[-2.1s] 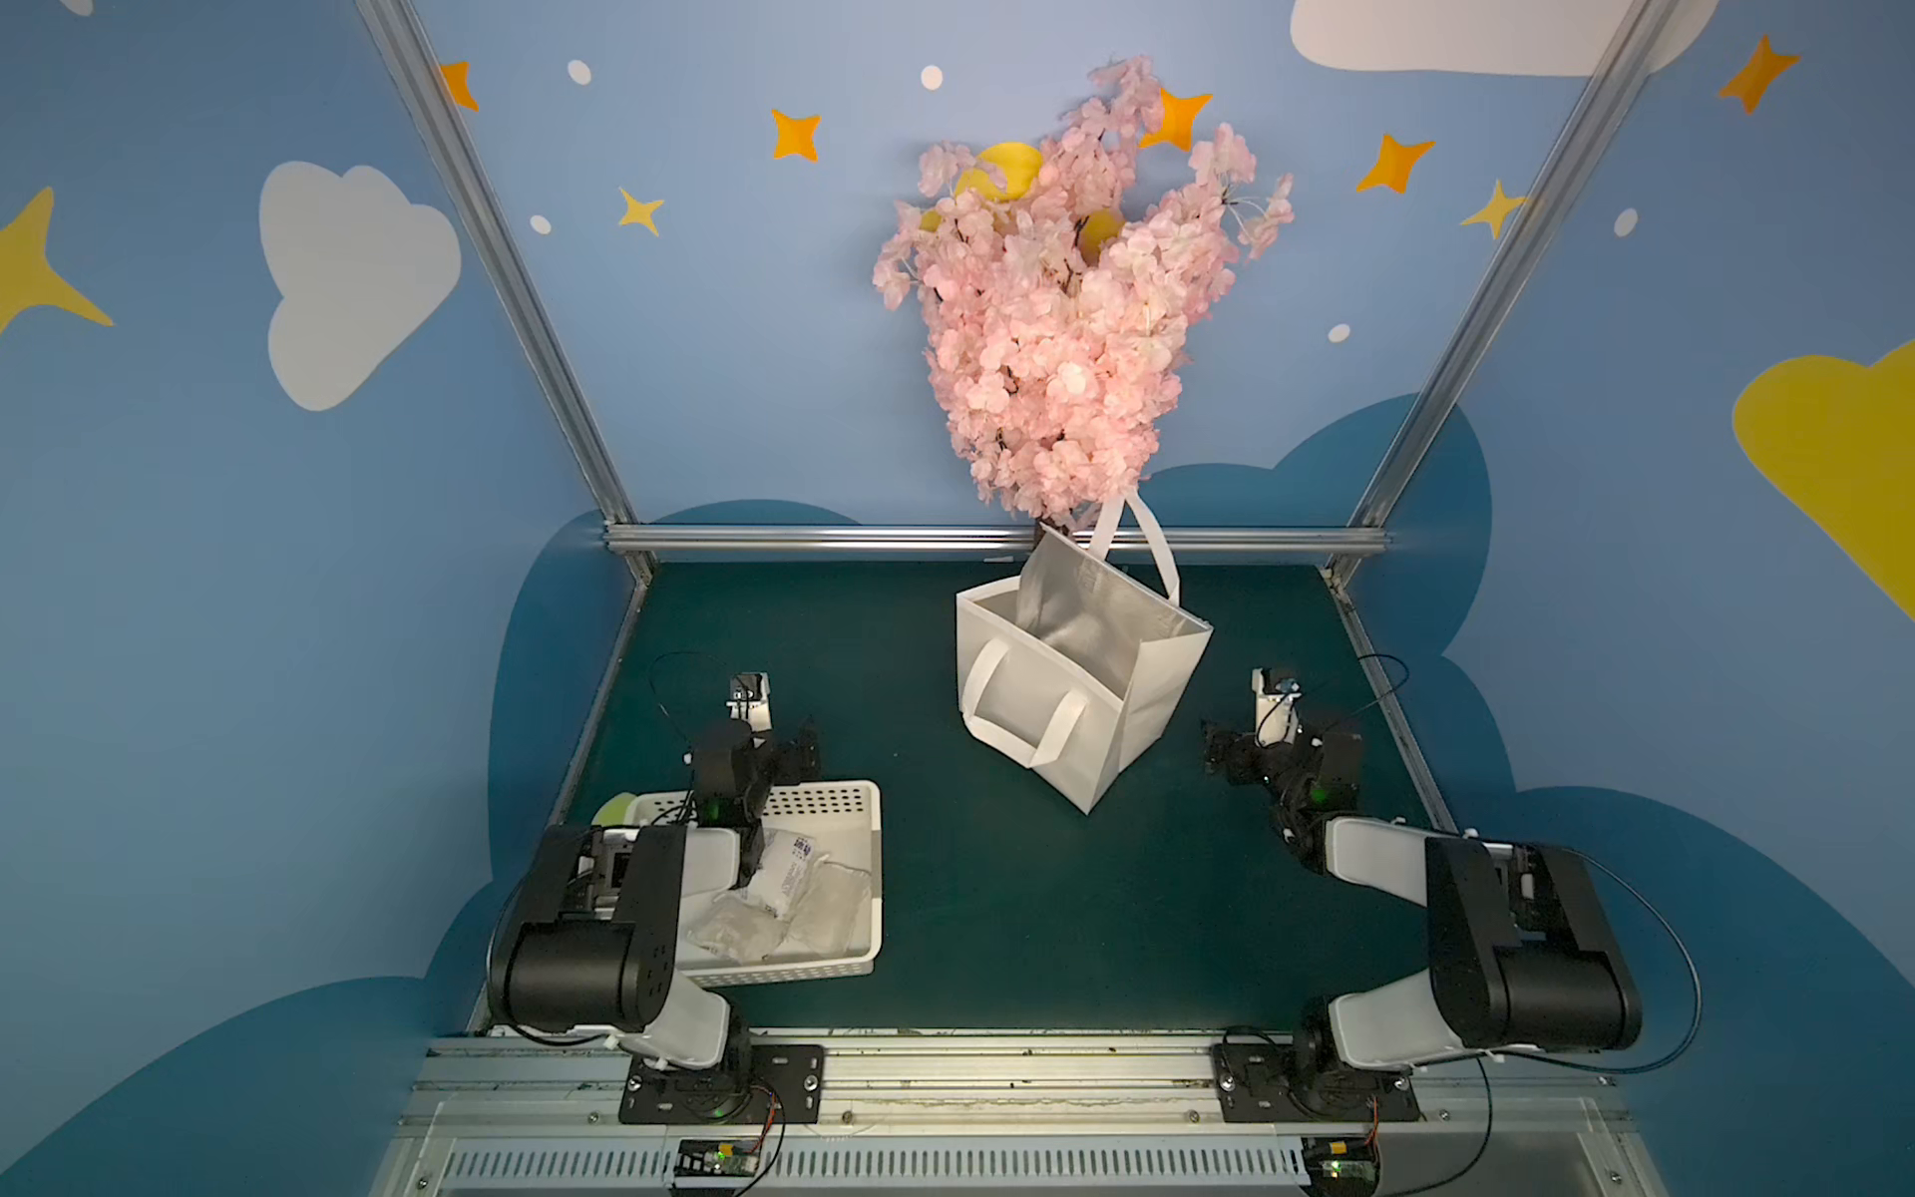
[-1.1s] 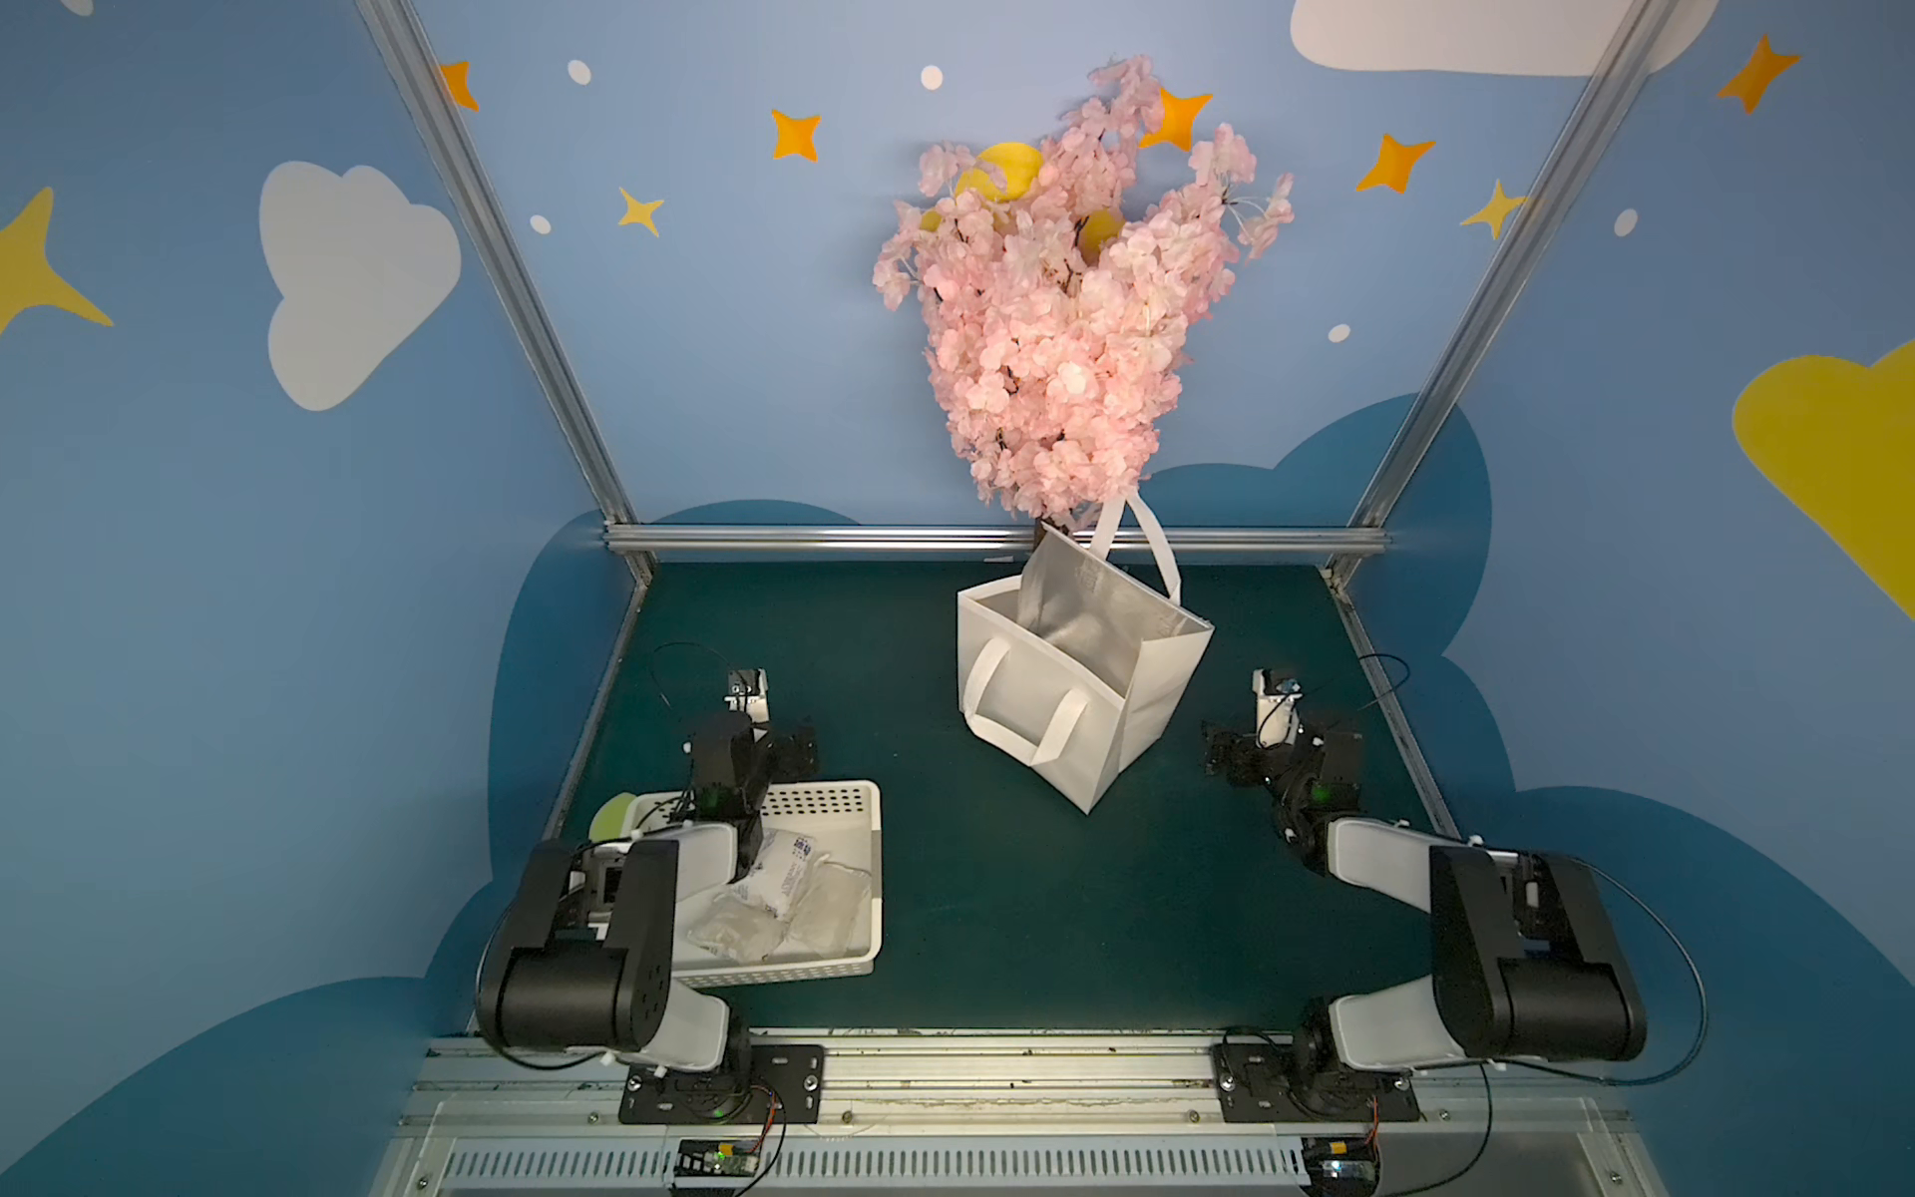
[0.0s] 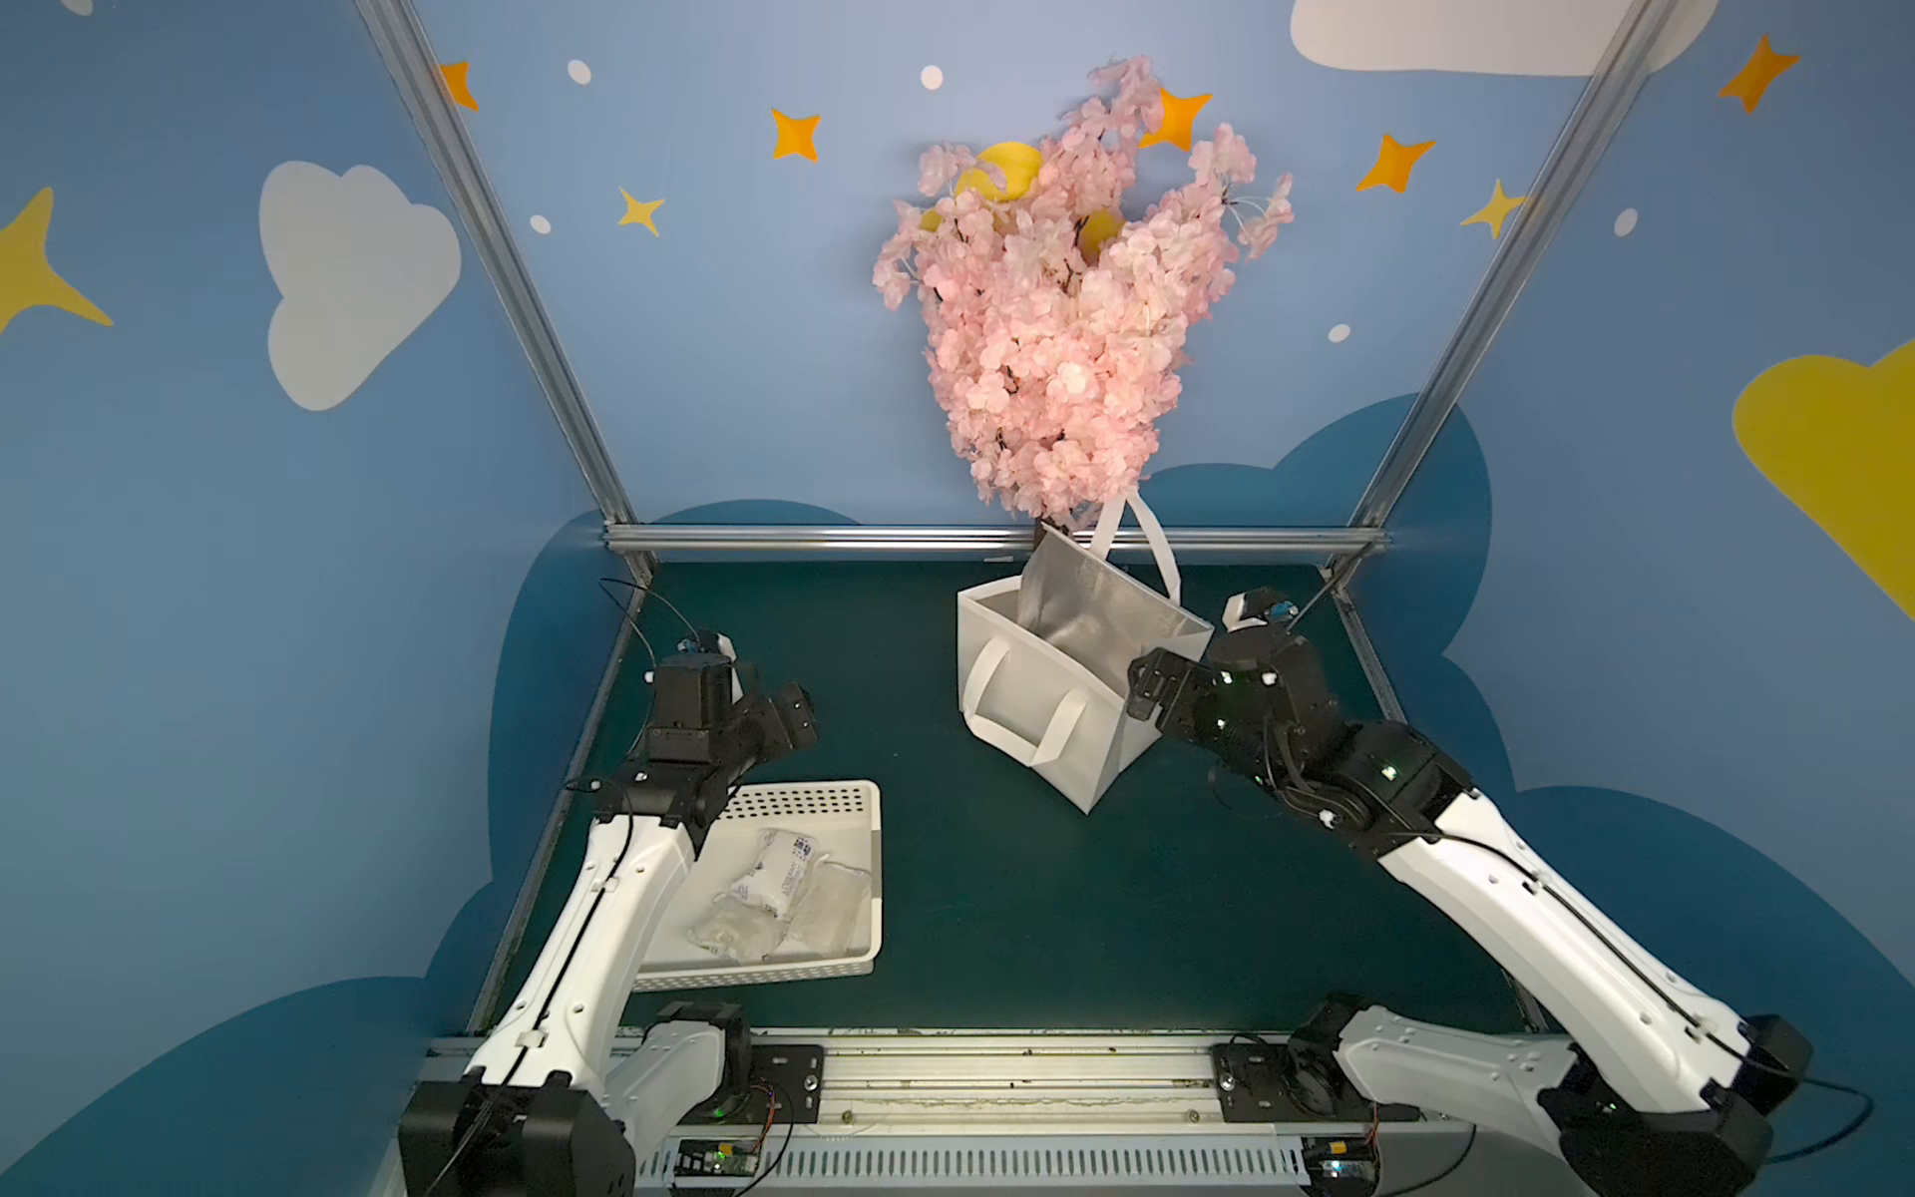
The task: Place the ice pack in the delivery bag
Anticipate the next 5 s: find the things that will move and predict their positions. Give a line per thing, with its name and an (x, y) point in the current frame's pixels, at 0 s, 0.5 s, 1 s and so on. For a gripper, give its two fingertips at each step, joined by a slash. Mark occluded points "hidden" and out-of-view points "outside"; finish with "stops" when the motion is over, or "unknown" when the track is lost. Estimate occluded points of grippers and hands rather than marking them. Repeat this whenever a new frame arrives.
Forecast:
white insulated delivery bag: (1080, 670) (1079, 672) (1081, 679) (1081, 705) (1068, 745) stops
white plastic basket: (748, 880) (748, 880) (748, 880) (748, 880) (748, 880) (748, 880) (770, 822) (792, 779) (799, 763) stops
ice pack with blue print: (778, 874) (778, 874) (778, 874) (778, 874) (778, 874) (780, 879) (803, 830) (815, 783) (817, 763) stops
translucent white ice pack: (829, 907) (829, 907) (829, 907) (829, 907) (829, 907) (834, 909) (861, 843) (880, 800) (883, 784) stops
translucent white ice pack: (736, 931) (736, 931) (736, 931) (736, 931) (736, 931) (736, 933) (765, 871) (789, 827) (796, 808) stops
robot's left gripper: (736, 727)/(806, 700) (753, 731)/(824, 708) (756, 736)/(828, 716) (752, 789)/(816, 770) (736, 874)/(794, 847) (748, 900)/(809, 882) (773, 860)/(826, 852) (792, 783)/(850, 785) (799, 759)/(856, 770) (812, 728)/(867, 746) (809, 737)/(855, 749)
robot's right gripper: (1136, 665)/(1211, 693) (1123, 640)/(1192, 674) (1164, 674)/(1165, 674) stops

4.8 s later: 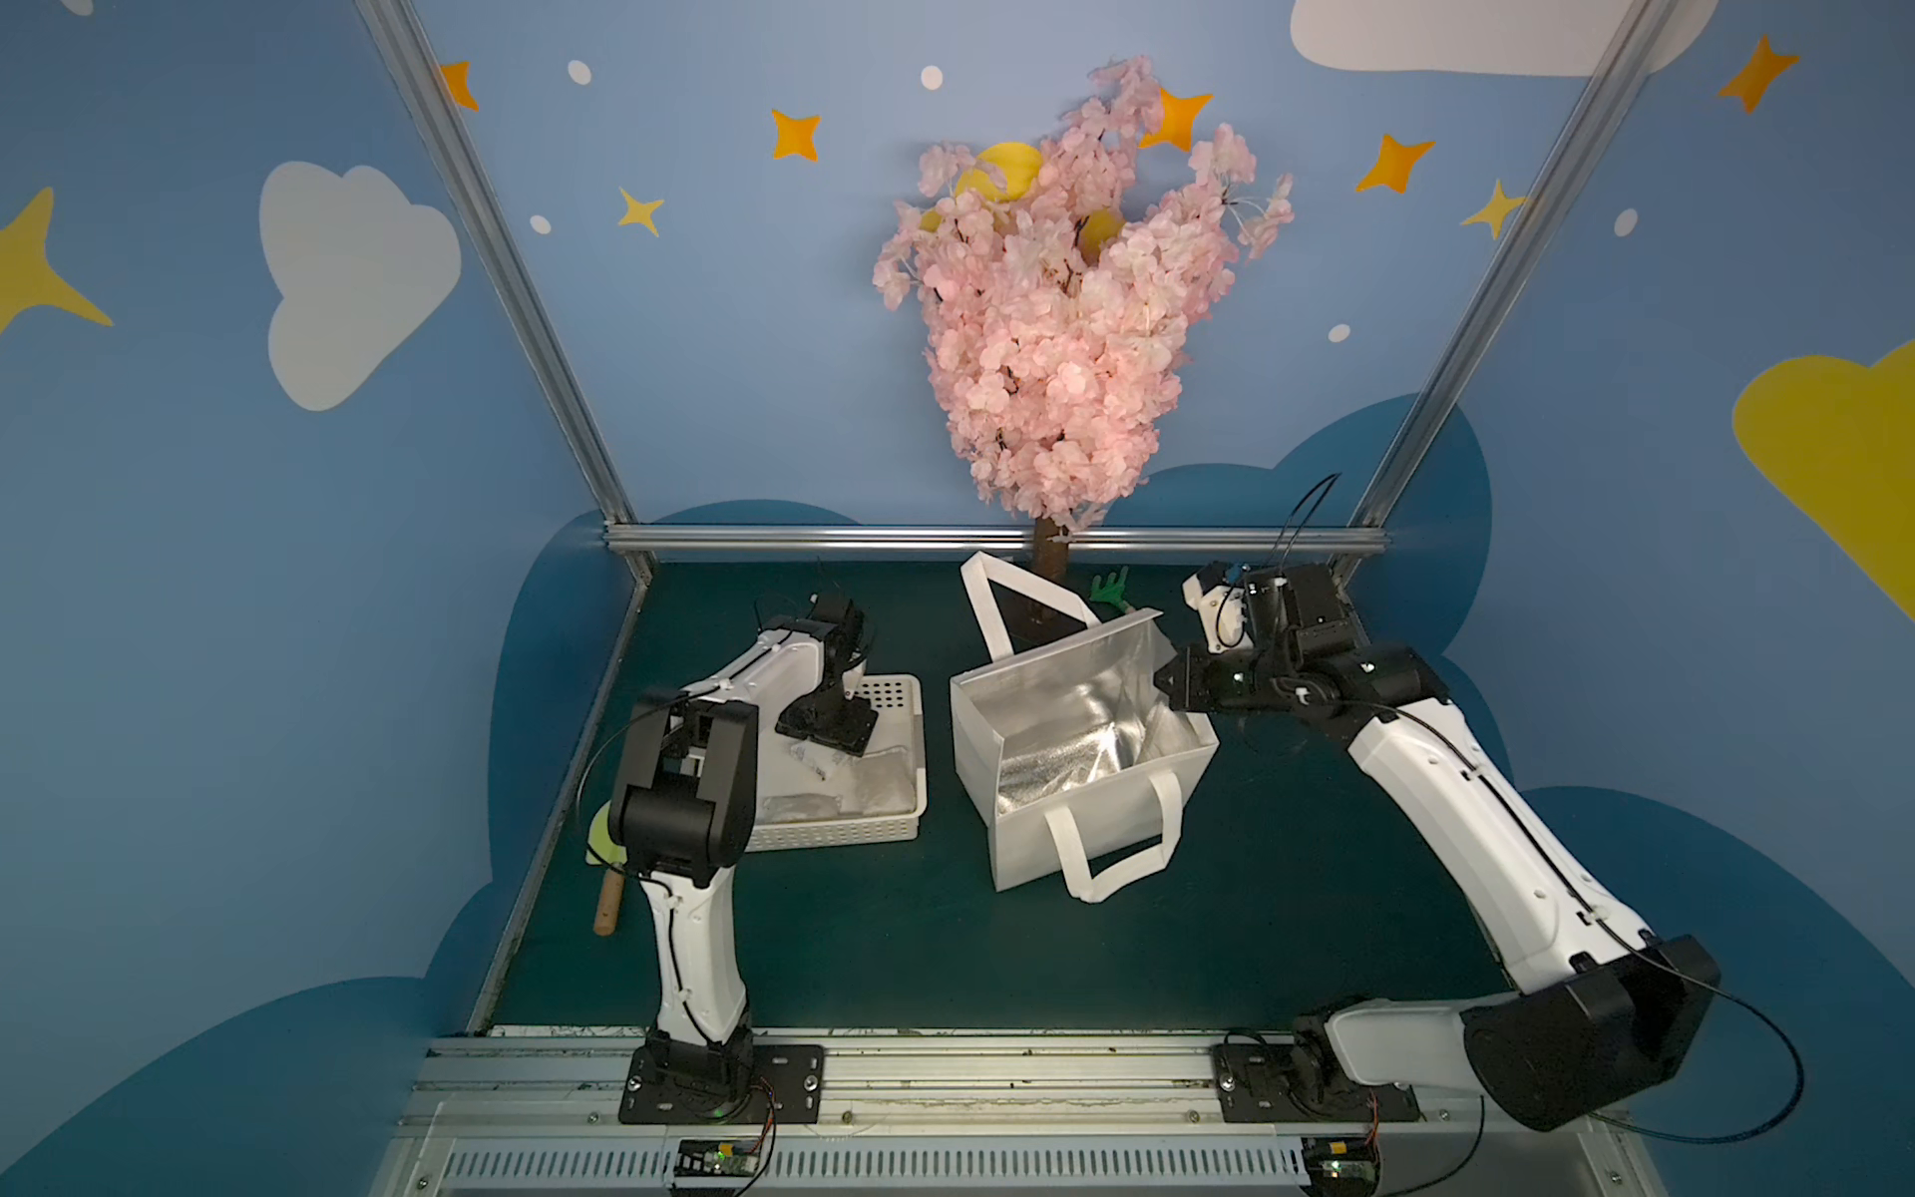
ice pack with blue print: (814, 757) (814, 757) (820, 757) (929, 637) (1122, 655) hidden hidden hidden hidden hidden hidden
robot's left gripper: (806, 737)/(854, 752) (817, 746)/(859, 756) (817, 746)/(852, 751) (878, 634)/(921, 646) (1083, 652)/(1117, 682) (1073, 720)/(1099, 752) (1064, 766)/(1087, 796) (1062, 749)/(1095, 790) (987, 628)/(1047, 669) (801, 711)/(862, 700) (842, 806)/(890, 781)

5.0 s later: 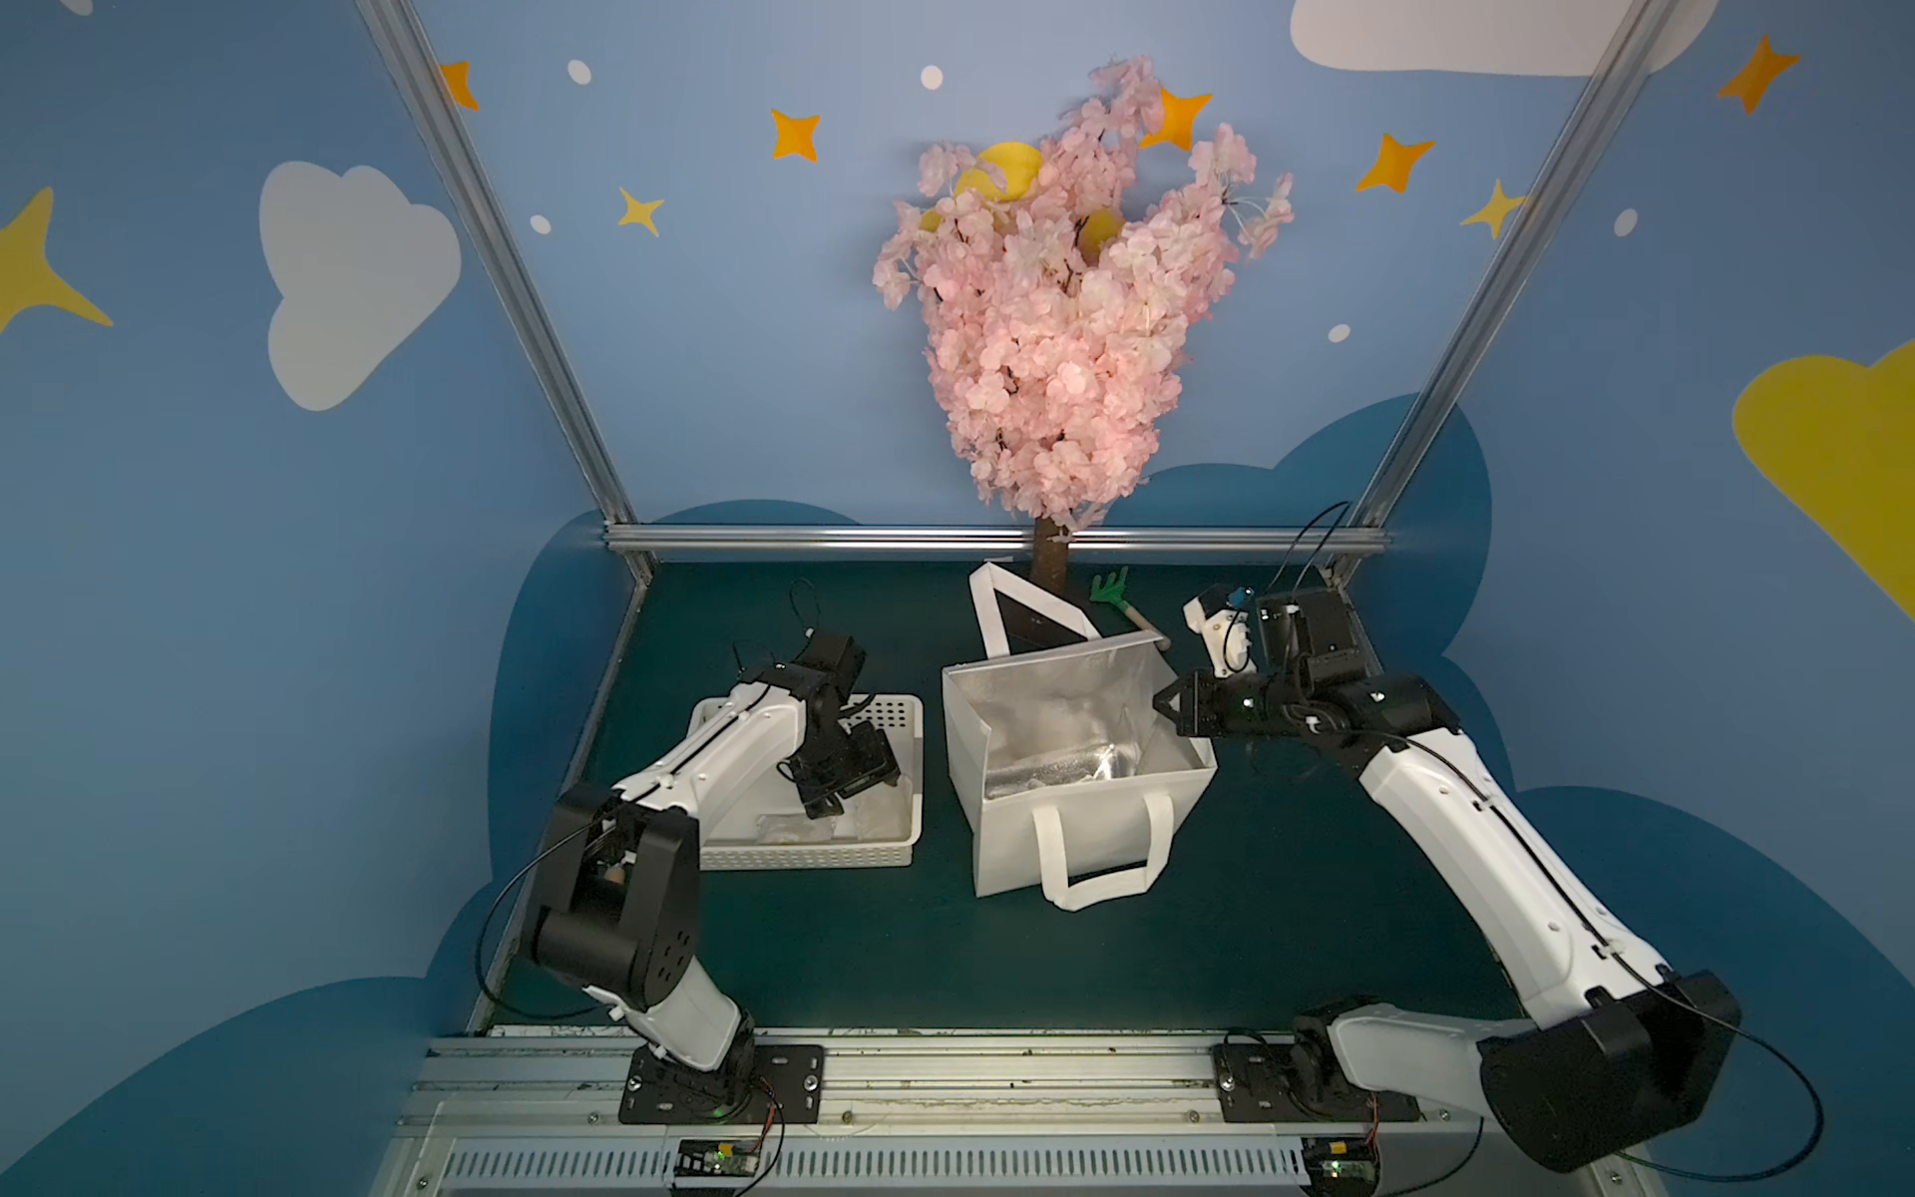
translucent white ice pack: (880, 802) (880, 805) (880, 808) (889, 764) (1027, 701) (1101, 713) hidden hidden (1062, 784) stops
robot's left gripper: (843, 807)/(891, 783) (858, 822)/(906, 804) (863, 816)/(898, 807) (828, 721)/(867, 710) (953, 608)/(996, 627) (1070, 695)/(1094, 732) (1057, 765)/(1075, 800) (1048, 779)/(1077, 820) (1037, 672)/(1091, 721) (816, 690)/(893, 675) (780, 831)/(821, 775)

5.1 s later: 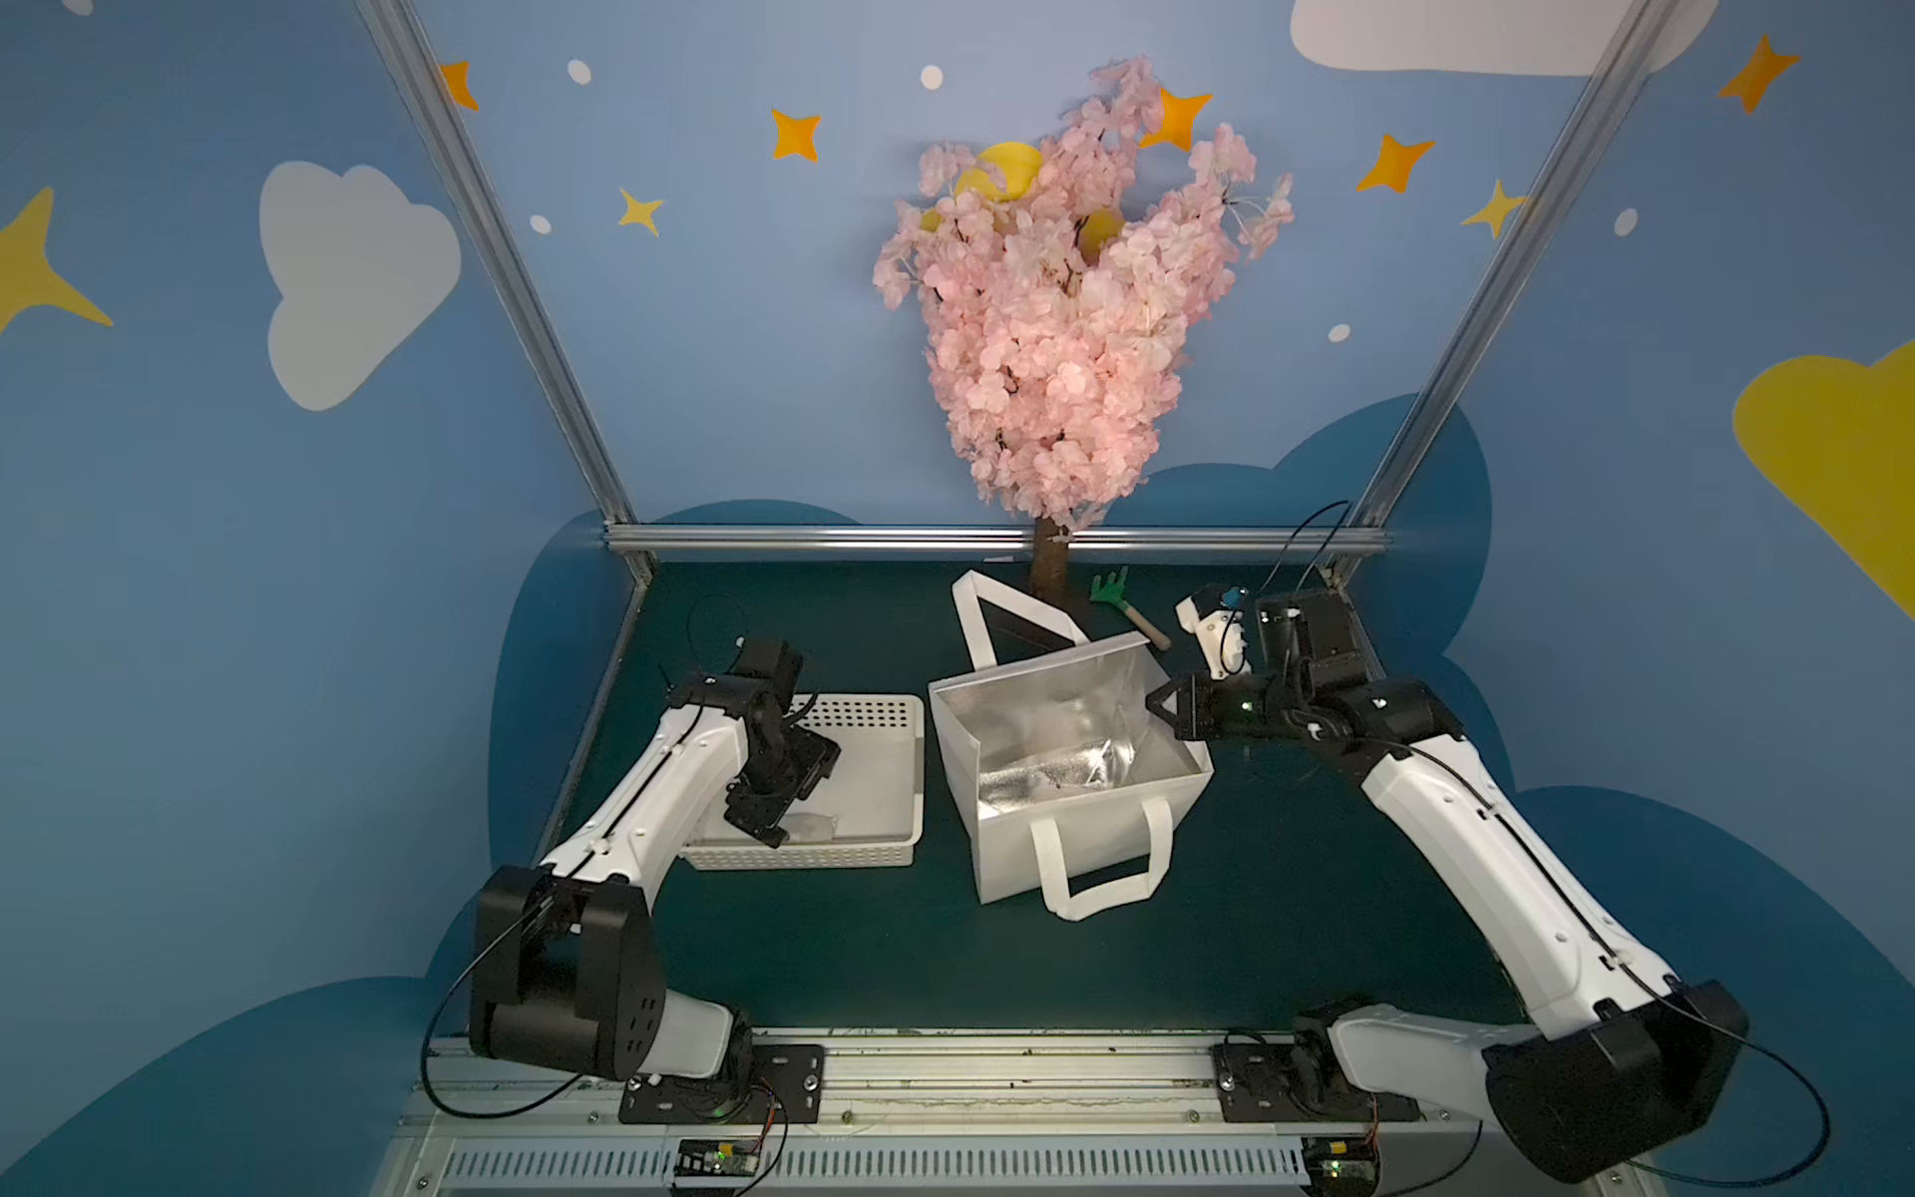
translucent white ice pack: (793, 829) (796, 829) (807, 814) (820, 784) (850, 682) (1062, 622) (1088, 722) hidden (1071, 778) stops
robot's left gripper: (783, 834)/(822, 777) (784, 847)/(814, 792) (794, 843)/(824, 795) (805, 800)/(826, 772) (826, 668)/(859, 647) (1036, 636)/(1073, 656) (1064, 721)/(1089, 748) (1059, 764)/(1089, 803) (1055, 693)/(1105, 745) (899, 621)/(975, 648) (868, 694)/(932, 703)
robot's right gripper: (1146, 701)/(1148, 701) (1152, 698)/(1154, 698) (1155, 697)/(1157, 697) (1154, 698)/(1156, 698) (1152, 696)/(1154, 696) (1152, 696)/(1155, 696) (1156, 699)/(1159, 699) (1159, 700)/(1161, 700) (1160, 699)/(1163, 698) (1156, 690)/(1159, 690) (1153, 669)/(1183, 669)

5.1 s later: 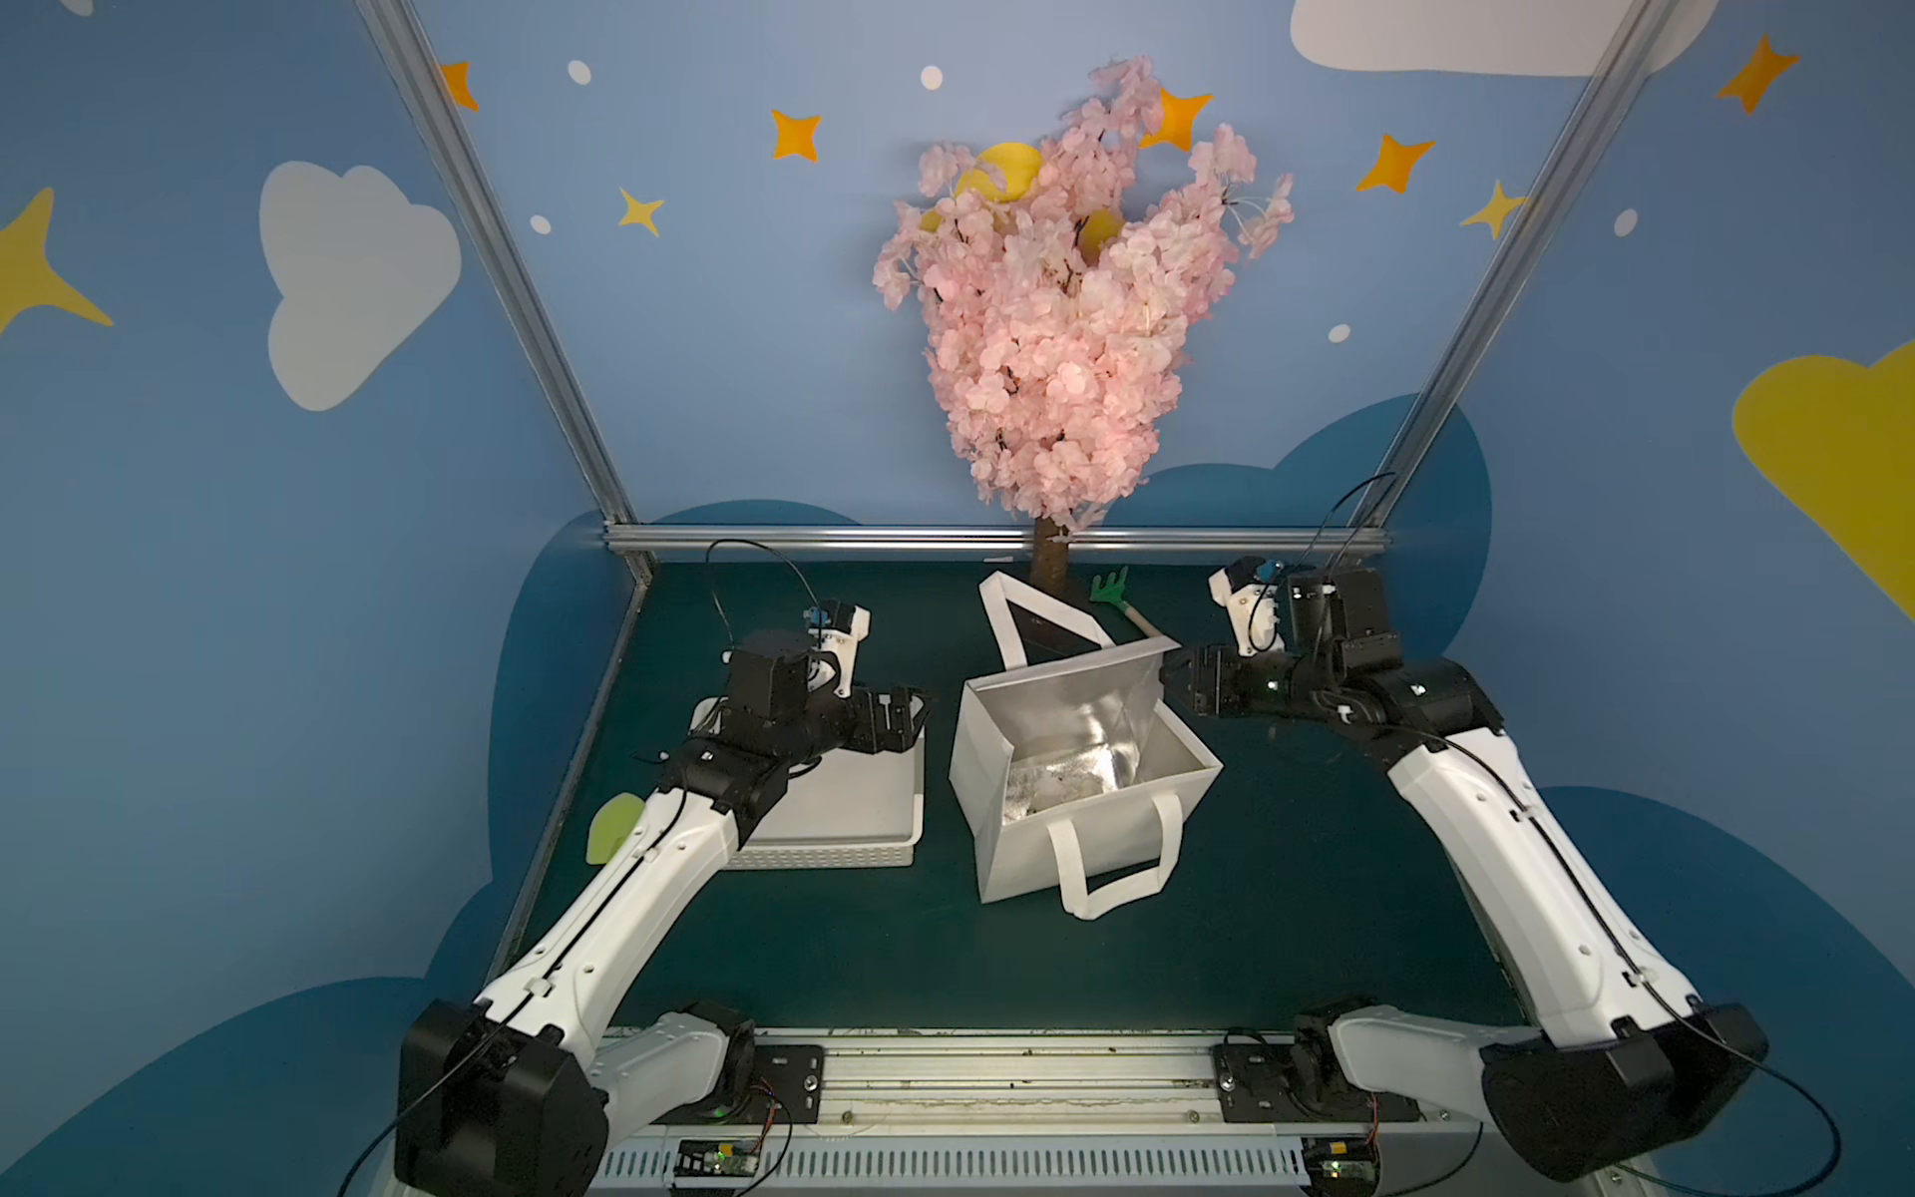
robot's left gripper: (868, 685)/(931, 693) (888, 668)/(943, 669) (914, 679)/(960, 684) (894, 692)/(942, 705) (886, 738)/(935, 773) (886, 695)/(936, 723) (925, 687)/(958, 727) (957, 698)/(975, 740) (964, 733)/(984, 784) (980, 753)/(1013, 806) (976, 750)/(1014, 786)
robot's right gripper: (1161, 674)/(1194, 673) (1132, 788)/(1159, 769) (1052, 811)/(1074, 795) (1030, 767)/(1053, 754) (1030, 760)/(1054, 748) (1024, 765)/(1049, 750) (1015, 760)/(1041, 746) stops

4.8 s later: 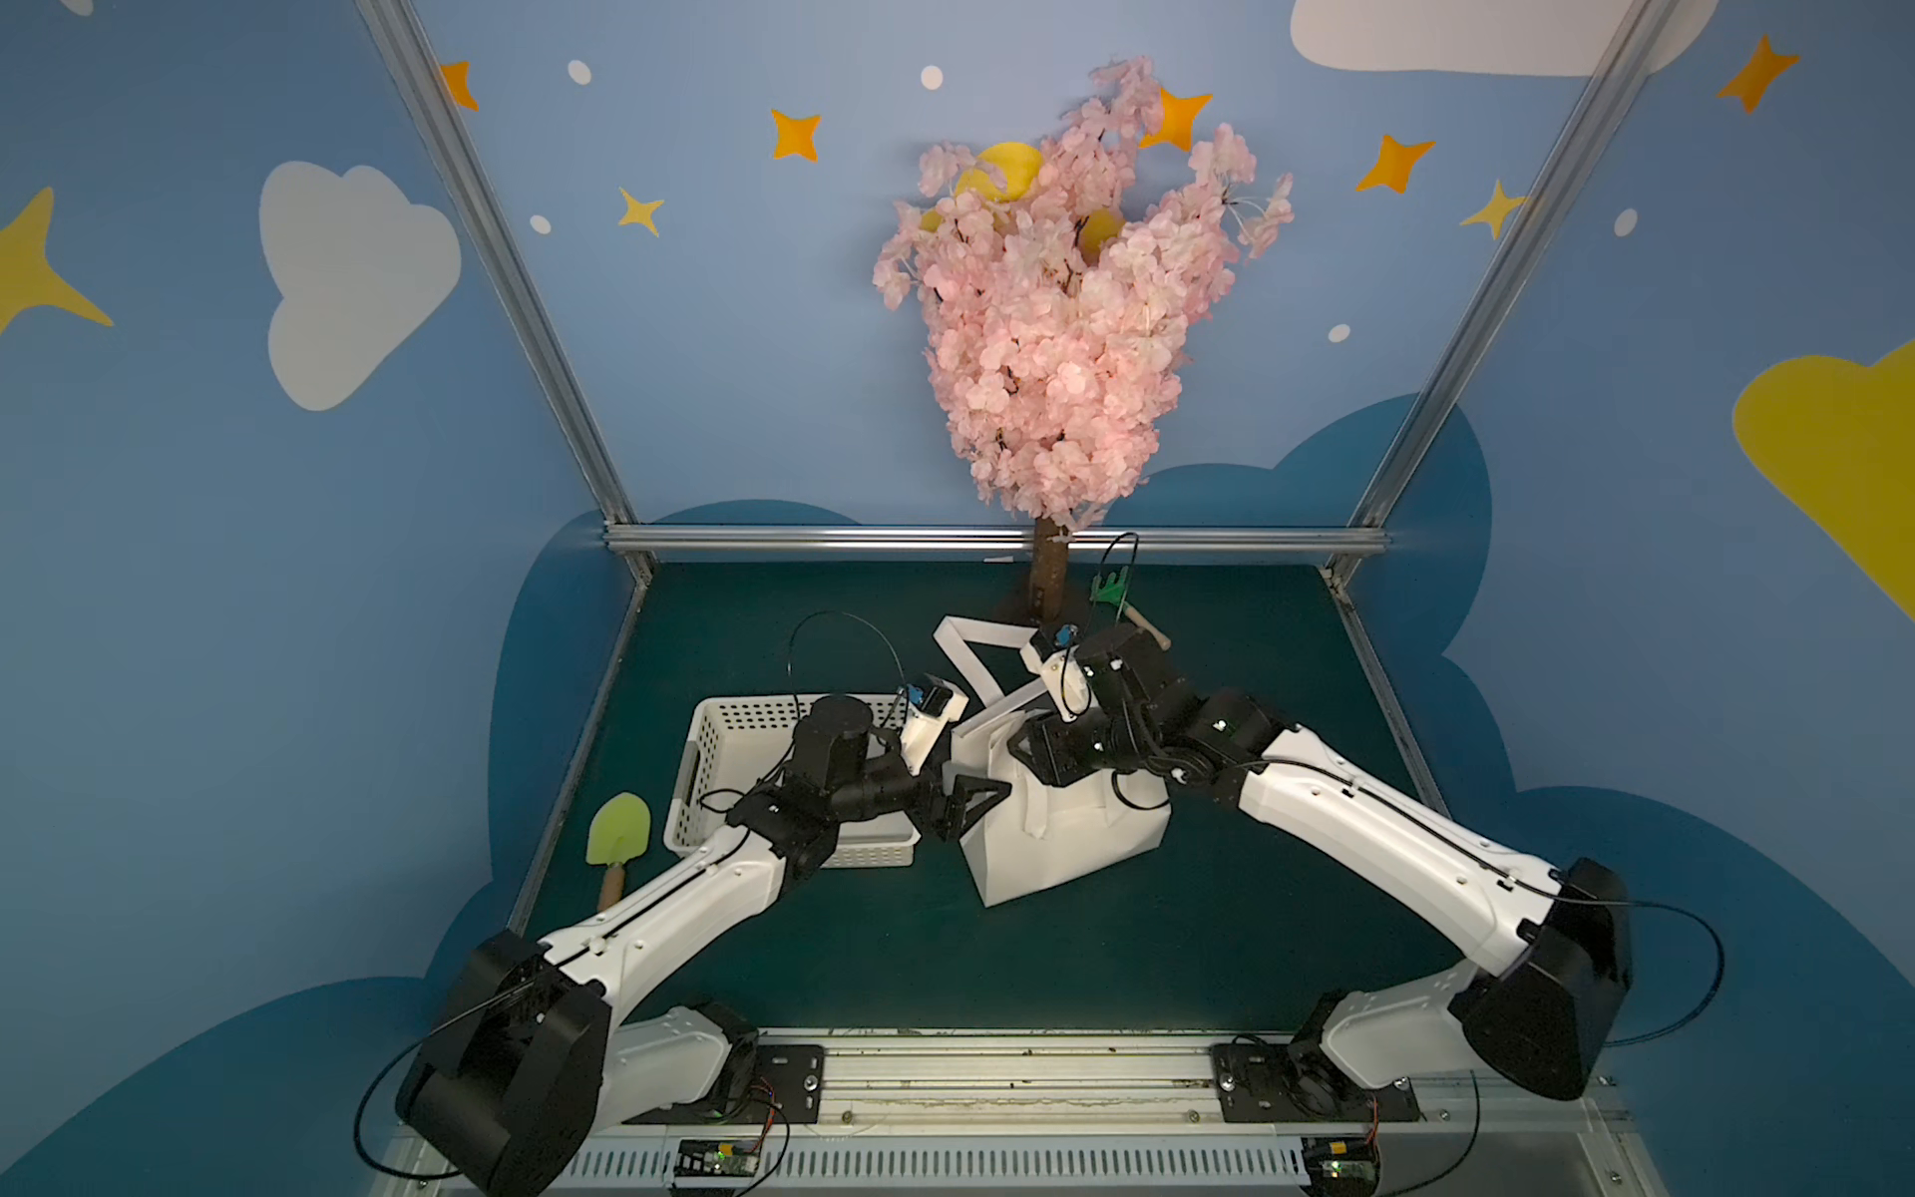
robot's left gripper: (969, 744)/(1008, 786) (986, 757)/(1011, 778) (983, 752)/(998, 765) (979, 750)/(992, 764) (982, 760)/(988, 766) (984, 766)/(984, 766) (981, 766)/(981, 766) (966, 750)/(966, 750) stops
robot's right gripper: (1011, 745)/(1038, 733) (1019, 751)/(1047, 739) (1120, 790)/(1166, 759) (1130, 764)/(1174, 732) (1129, 717)/(1157, 694) (1115, 719)/(1150, 676) (1110, 706)/(1126, 655) (1088, 740)/(1095, 700) (1093, 754)/(1100, 728) (1100, 740)/(1101, 737) (1106, 730)/(1107, 727)

